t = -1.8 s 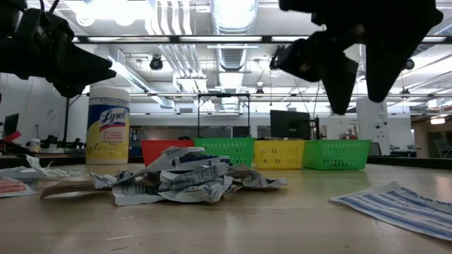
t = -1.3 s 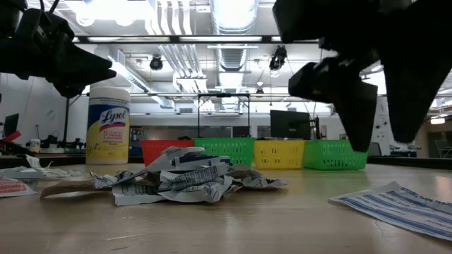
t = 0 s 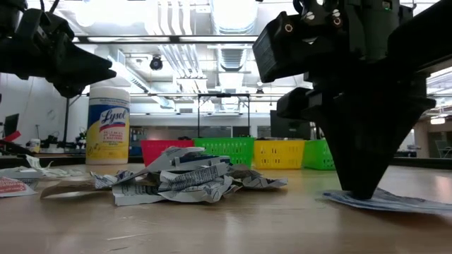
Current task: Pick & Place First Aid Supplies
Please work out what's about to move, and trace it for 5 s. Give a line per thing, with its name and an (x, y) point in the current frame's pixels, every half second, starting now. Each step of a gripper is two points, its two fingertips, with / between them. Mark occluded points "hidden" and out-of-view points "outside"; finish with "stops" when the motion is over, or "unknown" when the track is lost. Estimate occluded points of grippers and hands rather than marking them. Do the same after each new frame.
blue-striped paper sheet: (395, 202) (415, 188) (387, 73) hidden (308, 2) (313, 58) (317, 99) (319, 121) (320, 128) (321, 135) (322, 137)
robot's right gripper: (360, 208)/(355, 206) (383, 175)/(382, 175) (373, 72)/(373, 72) outside (304, 7)/(304, 7) (304, 55)/(304, 55) (314, 95)/(314, 95) (319, 120)/(319, 120) (319, 132)/(319, 132) stops

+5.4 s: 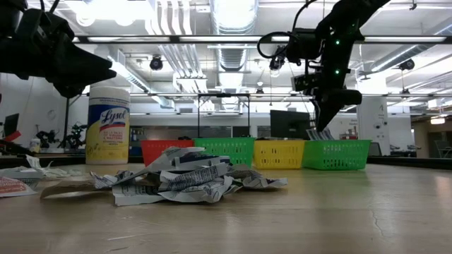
robot's right gripper: (318, 132)/(318, 132) (323, 125)/(320, 124) (318, 117)/(315, 116) (293, 80)/(290, 80) (286, 41)/(282, 45) (298, 15)/(294, 25) outside/(272, 0) (266, 26)/(261, 33) (230, 66)/(222, 71) (230, 127)/(224, 128) (230, 151)/(225, 151)

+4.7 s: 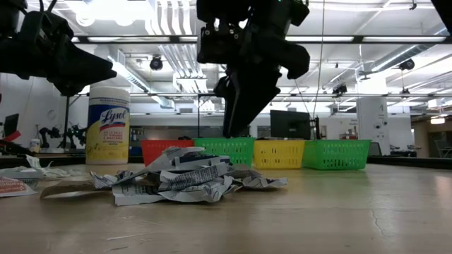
small beige packet: (237, 171) (237, 171) (238, 171) (239, 171) (239, 171) (242, 132) (233, 10) (247, 40) (260, 69) (265, 95) (264, 107)
robot's right gripper: (231, 135)/(225, 136) (224, 157)/(220, 157) (221, 172)/(218, 171) (239, 179)/(236, 178) (239, 178)/(239, 178) (244, 133)/(244, 133) (238, 2)/(237, 3) outside (260, 54)/(260, 54) (267, 97)/(267, 97) (266, 108)/(266, 108)

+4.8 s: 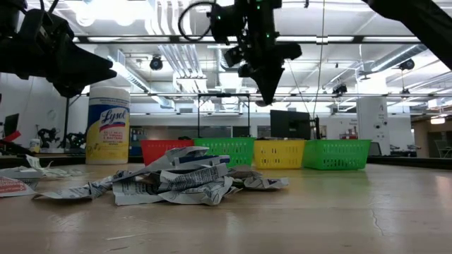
small beige packet: (264, 103) (264, 113) (266, 131) hidden hidden hidden hidden hidden hidden hidden hidden
robot's left gripper: (111, 76)/(109, 70) (111, 76)/(109, 70) (111, 76)/(109, 70) (111, 76)/(109, 70) (111, 77)/(109, 70) (111, 77)/(109, 70) (111, 77)/(109, 70) (110, 75)/(108, 67) (110, 75)/(107, 66) (110, 73)/(107, 65) (112, 40)/(107, 28)
robot's right gripper: (268, 104)/(268, 104) (261, 111)/(261, 111) (265, 133)/(265, 133) (273, 151)/(273, 151) (271, 152)/(271, 152) (273, 152)/(270, 152) (272, 126)/(270, 127) (269, 81)/(267, 84) (292, 40)/(291, 45) (321, 30)/(318, 37) (329, 41)/(326, 48)

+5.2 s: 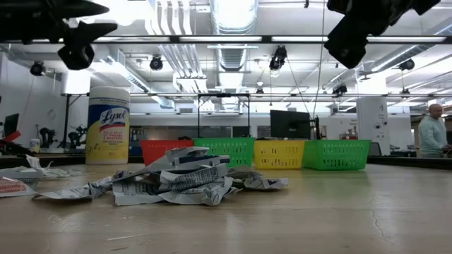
robot's left gripper: (117, 32)/(112, 19) (137, 40)/(135, 29) (166, 71)/(163, 65) (164, 118)/(162, 116) (173, 137)/(174, 134) (178, 136)/(186, 127) (185, 132)/(193, 122) (173, 144)/(178, 138) (172, 147)/(170, 145) (173, 157)/(171, 156) (171, 175)/(170, 177)
robot's right gripper: (329, 39)/(326, 45) (332, 34)/(329, 42) (330, 32)/(327, 39) (331, 31)/(327, 40) stops

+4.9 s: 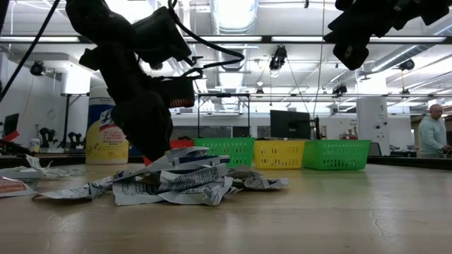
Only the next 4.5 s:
small white wrapper: hidden hidden hidden (186, 147) (208, 94) (228, 61) (230, 60) (226, 61) stops
robot's left gripper: (171, 176)/(169, 179) (170, 177)/(169, 178) (174, 173)/(174, 173) (185, 143)/(185, 143) (202, 84)/(202, 84) (223, 47)/(223, 47) (221, 51)/(221, 51) (217, 55)/(217, 55) stops
robot's right gripper: (329, 28)/(325, 38) (329, 30)/(326, 37) (329, 29)/(326, 38) (329, 31)/(326, 39) (323, 19)/(321, 27) (298, 20)/(295, 36) (252, 24)/(250, 44) (232, 49)/(233, 63) (232, 46)/(233, 61) (232, 50)/(236, 66)

